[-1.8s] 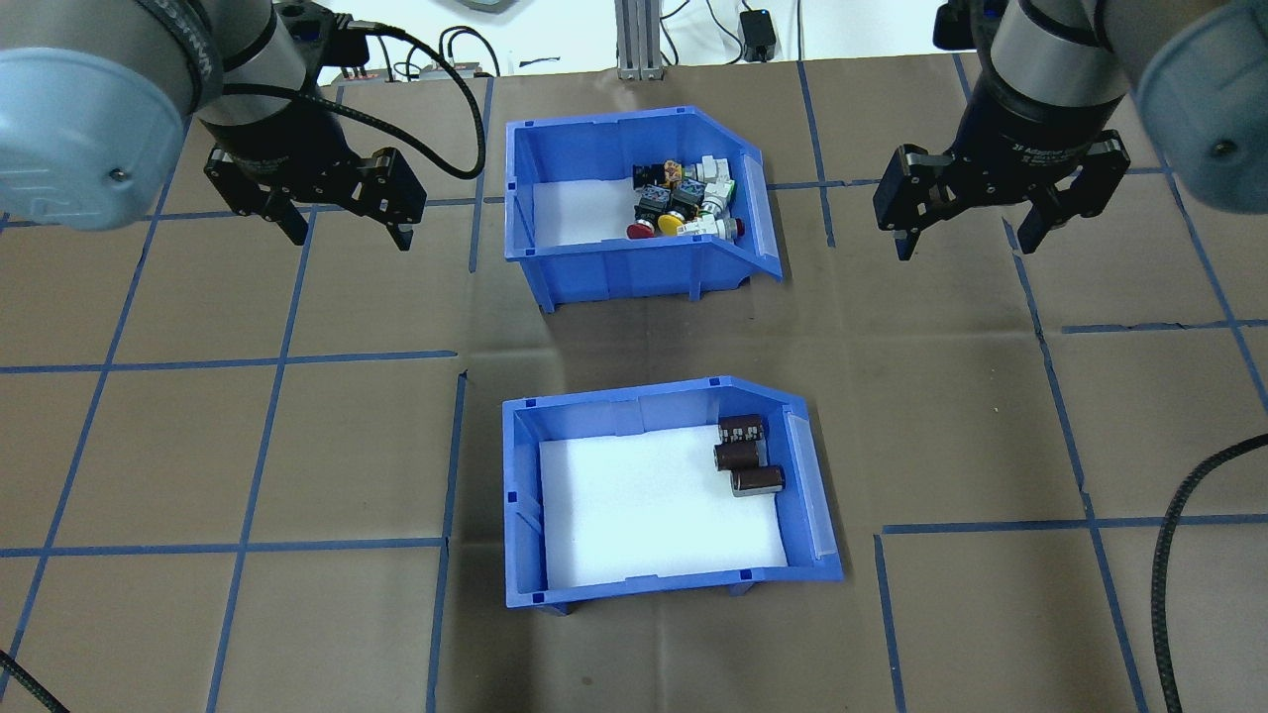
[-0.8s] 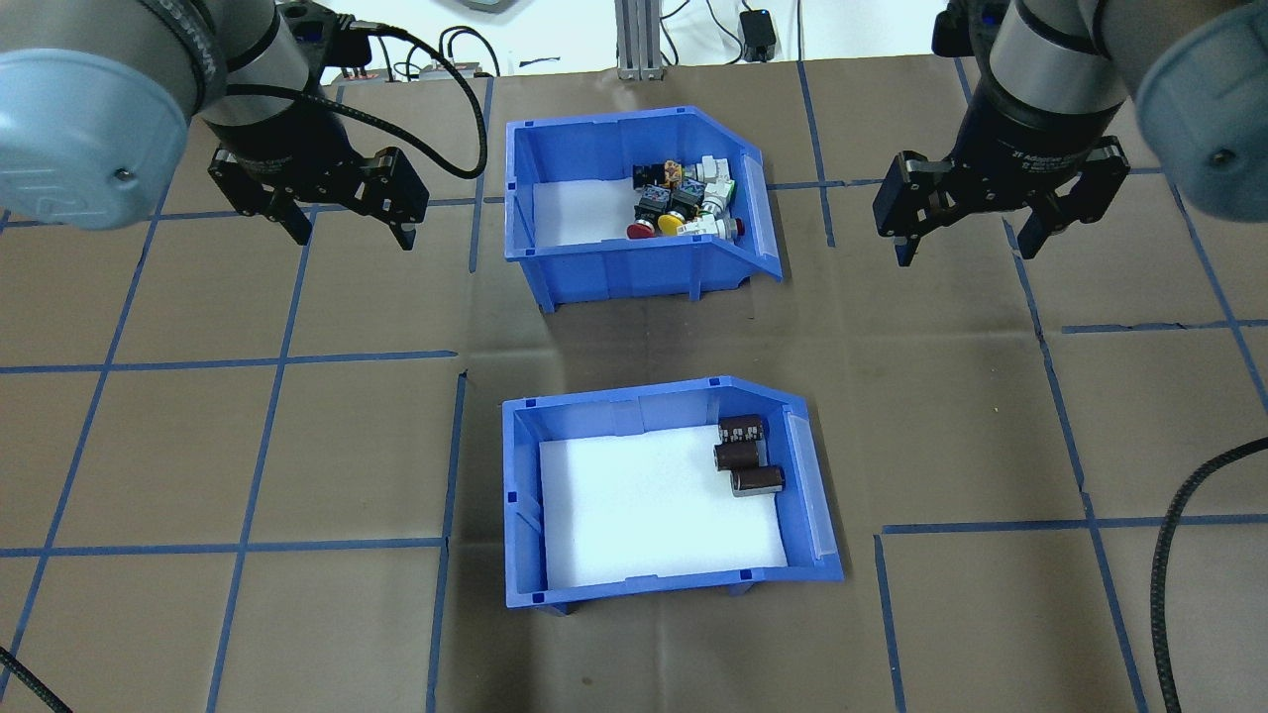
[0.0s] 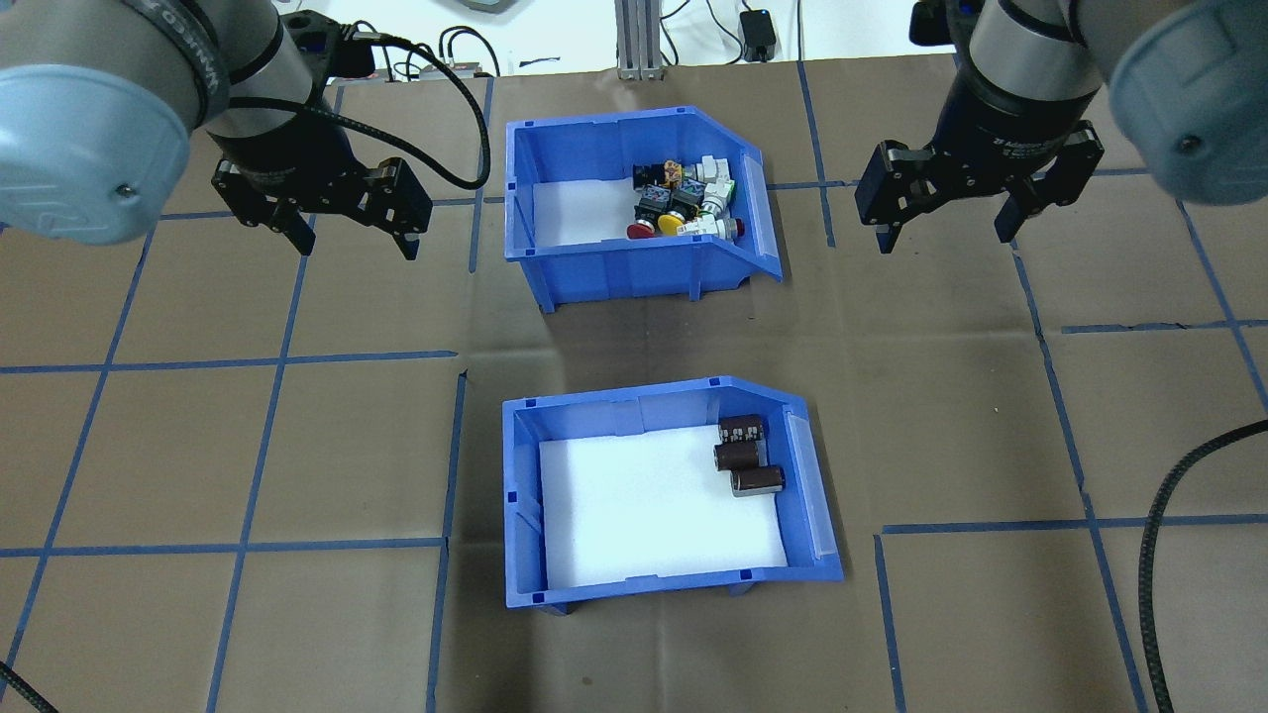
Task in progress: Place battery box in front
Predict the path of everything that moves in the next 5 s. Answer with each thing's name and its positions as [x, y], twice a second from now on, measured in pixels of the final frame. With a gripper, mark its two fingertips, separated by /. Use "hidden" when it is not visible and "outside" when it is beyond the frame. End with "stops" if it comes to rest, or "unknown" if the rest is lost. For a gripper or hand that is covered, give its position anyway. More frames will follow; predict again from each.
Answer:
blue bin with dark batteries: [668, 491] [668, 491] [668, 491] [668, 491] [668, 491] [668, 491] [668, 491] [668, 492] [679, 497] [689, 488] [614, 427]
blue bin with colorful push buttons: [640, 208] [640, 208] [640, 208] [640, 208] [640, 208] [640, 208] [640, 208] [639, 207] [639, 194] [672, 157] [809, 103]
robot's left gripper: [314, 246]/[410, 250] [333, 307]/[431, 297] [407, 426]/[501, 383] [482, 551]/[544, 469] [585, 629]/[608, 530] [625, 656]/[631, 557] [628, 658]/[632, 560] [635, 630]/[635, 589] [666, 611]/[666, 611] [671, 589]/[671, 589] [592, 529]/[592, 529]
robot's right gripper: [886, 245]/[997, 235] [839, 203]/[938, 177] [776, 191]/[847, 136] [678, 186]/[717, 115] [587, 210]/[601, 135] [602, 263]/[597, 197] [607, 267]/[602, 203] [617, 256]/[616, 241] [623, 235]/[623, 235] [665, 193]/[665, 193] [805, 134]/[805, 134]

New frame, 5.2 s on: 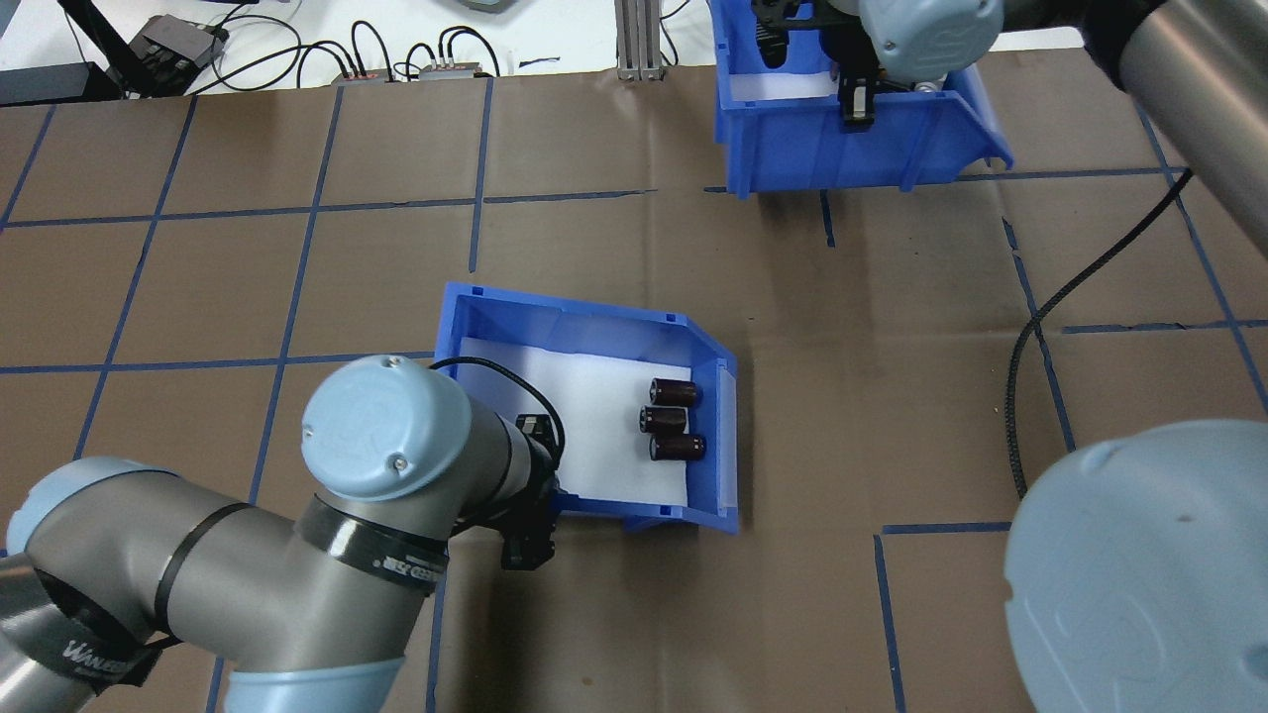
blue bin with dark batteries: [586, 406] [557, 331] [579, 250] [621, 196] [651, 186] [665, 184] [652, 212] stops
blue bin with colorful push buttons: [854, 87] [958, 122] [964, 180] [965, 240] [981, 264] [984, 275] [985, 279] [979, 319] [964, 369] [931, 390] [884, 394]
robot's left gripper: [561, 506]/[561, 506] [528, 421]/[528, 421] [551, 316]/[551, 316] [598, 260]/[598, 260] [630, 246]/[630, 246] [638, 259]/[639, 219] [632, 264]/[634, 205] [600, 255]/[607, 192] [459, 269]/[512, 206] [326, 249]/[416, 225] [256, 225]/[355, 231]
robot's right gripper: [849, 127]/[849, 127] [972, 157]/[972, 157] [1001, 229]/[1001, 229] [1001, 306]/[1001, 306] [1019, 330]/[1019, 330] [1017, 342]/[1017, 342] [1019, 343]/[1019, 343] [1009, 384]/[1009, 384] [993, 448]/[993, 448] [951, 472]/[951, 472] [891, 472]/[891, 472]

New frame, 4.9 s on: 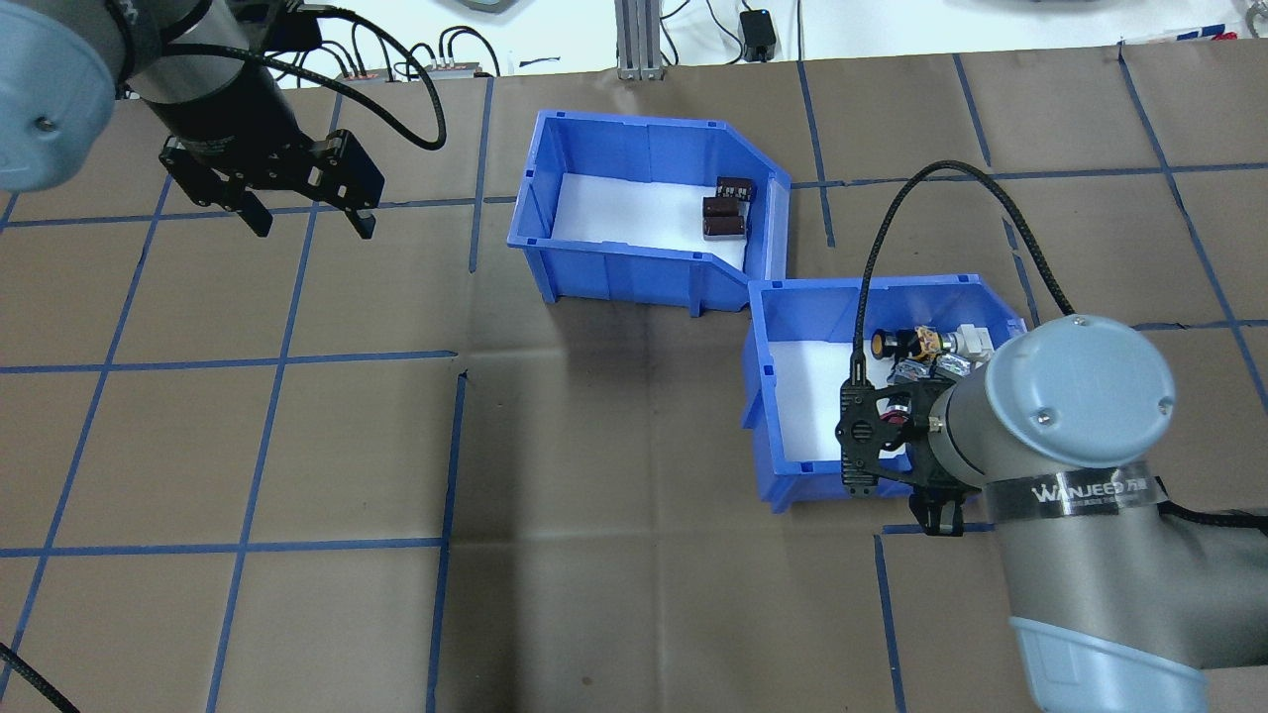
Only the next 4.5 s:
blue bin with colorful push buttons: [901, 390] [828, 406] [758, 421] [721, 435] [716, 443] stops
robot's left gripper: [271, 227]/[367, 229] [235, 226]/[338, 233] [240, 261]/[345, 269] [245, 288]/[349, 293] stops
robot's right gripper: [909, 474]/[909, 474] [824, 488]/[824, 488] [750, 505]/[750, 505] [710, 523]/[710, 516] [705, 573]/[707, 481] [705, 540]/[709, 447] [746, 449]/[768, 356] [827, 317]/[895, 252] [855, 261]/[956, 240] [864, 219]/[969, 224]

